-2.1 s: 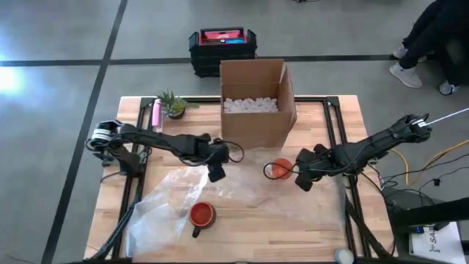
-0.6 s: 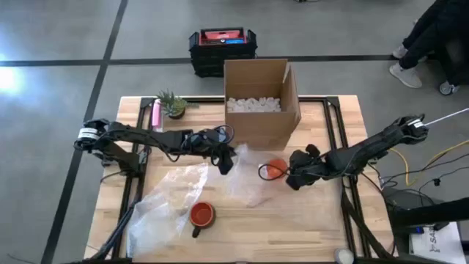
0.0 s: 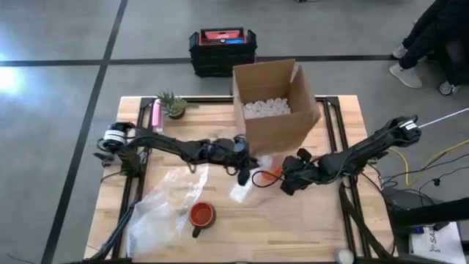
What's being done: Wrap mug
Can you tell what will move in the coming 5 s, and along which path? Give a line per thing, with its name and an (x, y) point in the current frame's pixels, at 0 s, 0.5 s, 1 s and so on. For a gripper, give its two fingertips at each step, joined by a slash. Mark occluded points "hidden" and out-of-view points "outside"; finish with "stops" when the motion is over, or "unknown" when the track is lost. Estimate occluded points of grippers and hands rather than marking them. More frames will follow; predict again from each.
cardboard box with packing peanuts: (276, 107) (287, 107) stops
orange mug: (273, 172) (272, 174) (267, 176) (265, 177) stops
left gripper: (256, 164)/(256, 160) (266, 171)/(267, 166) (266, 172)/(267, 167) (259, 172)/(260, 164) (237, 175)/(241, 163) (246, 173)/(248, 163) (255, 171)/(256, 163) (256, 174)/(257, 167) (255, 179)/(256, 171) (254, 183)/(255, 176) (254, 184)/(255, 176)
right gripper: (278, 179)/(282, 172) (278, 180)/(281, 173) (270, 178)/(273, 171) (266, 183)/(270, 172) (265, 183)/(269, 170) (266, 182)/(270, 168) (267, 180)/(271, 167) (266, 180)/(268, 168) (263, 181)/(265, 170) (261, 182)/(261, 171) (259, 182)/(259, 173)

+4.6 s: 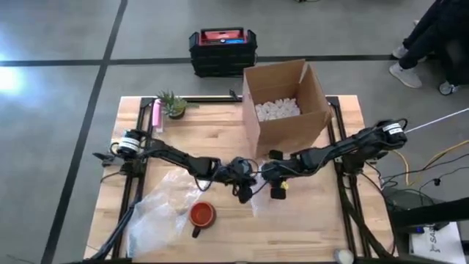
left gripper: (254, 184)/(255, 177) (254, 184)/(255, 176) (255, 184)/(254, 176) (254, 183)/(254, 176) (255, 180)/(255, 173) (252, 181)/(252, 175) (248, 180)/(248, 174) (245, 178)/(245, 168) stops
right gripper: (260, 182)/(260, 172) (259, 181)/(259, 173) (257, 181)/(257, 174) (255, 182)/(255, 175) (255, 183)/(255, 176) (251, 185)/(251, 178) (249, 184)/(249, 177) (248, 180)/(248, 173) (247, 182)/(248, 175) (249, 185)/(248, 175) (251, 187)/(249, 175)

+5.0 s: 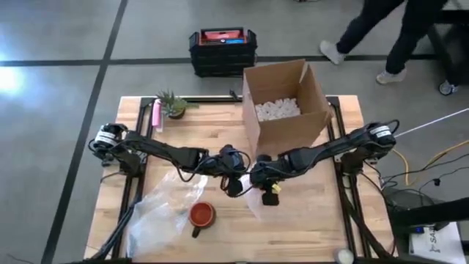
clear bubble wrap sheet: (284, 188) (284, 188) (284, 188) (284, 188) (286, 188) (286, 188) (286, 188) (286, 188) (282, 187) (277, 185) (269, 184)
left gripper: (243, 177)/(243, 166) (243, 177)/(243, 166) (243, 177)/(243, 166) (249, 184)/(250, 174) (257, 186)/(258, 179) stops
right gripper: (251, 187)/(249, 175) (258, 184)/(257, 172) (266, 182)/(265, 169) (290, 183)/(290, 169) (294, 183)/(294, 169) (290, 185)/(289, 172) (280, 186)/(279, 172) (297, 180)/(296, 169) (289, 182)/(288, 175) (278, 182)/(278, 177) (264, 185)/(263, 180)

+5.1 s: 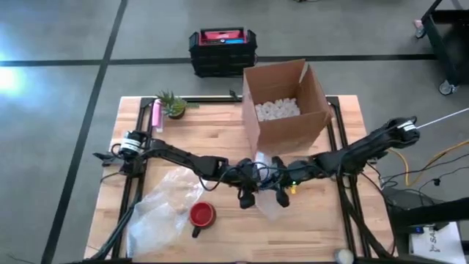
left gripper: (258, 186)/(259, 180) (251, 183)/(251, 172) (258, 185)/(258, 174) (259, 183)/(259, 177) (259, 184)/(259, 177) (258, 184)/(258, 177) (254, 192)/(255, 183) (253, 196)/(255, 187) (256, 190)/(256, 181) (258, 184)/(258, 176) (260, 183)/(260, 176)
right gripper: (260, 186)/(259, 182) (258, 186)/(257, 181) (259, 186)/(258, 182) (263, 186)/(262, 174) (275, 188)/(273, 175) (266, 196)/(264, 182) (258, 191)/(257, 182) (258, 189)/(257, 182) (259, 188)/(259, 181) (261, 183)/(260, 176) (262, 178)/(262, 171)

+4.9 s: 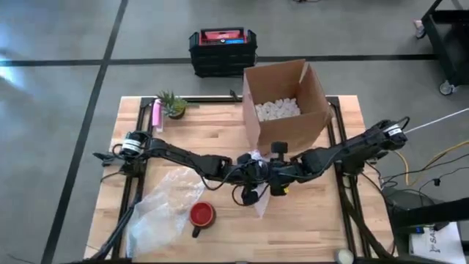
right gripper: (262, 177)/(262, 169) (262, 182)/(262, 175) (262, 184)/(262, 177) (262, 184)/(262, 177) (262, 183)/(262, 177) (267, 179)/(267, 168) (265, 182)/(267, 172) (266, 184)/(268, 174) (270, 185)/(271, 174) (267, 187)/(267, 176) (263, 185)/(264, 176)

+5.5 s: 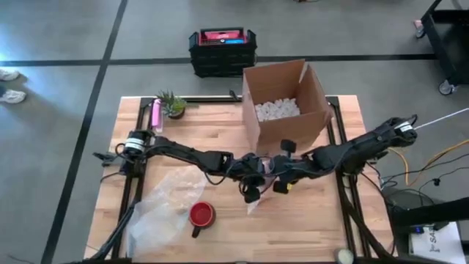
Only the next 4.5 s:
left gripper: (262, 180)/(262, 175) (260, 180)/(260, 174) (258, 179)/(258, 173) (257, 179)/(257, 173) (257, 179)/(257, 173) (258, 179)/(258, 173) (258, 178)/(258, 171) (260, 179)/(260, 171) (255, 179)/(254, 169) (249, 179)/(248, 168)
right gripper: (267, 177)/(270, 166) (263, 180)/(266, 170) (260, 182)/(262, 173) (264, 181)/(266, 172) (275, 174)/(279, 162) (265, 180)/(267, 170) (260, 183)/(262, 176) stops

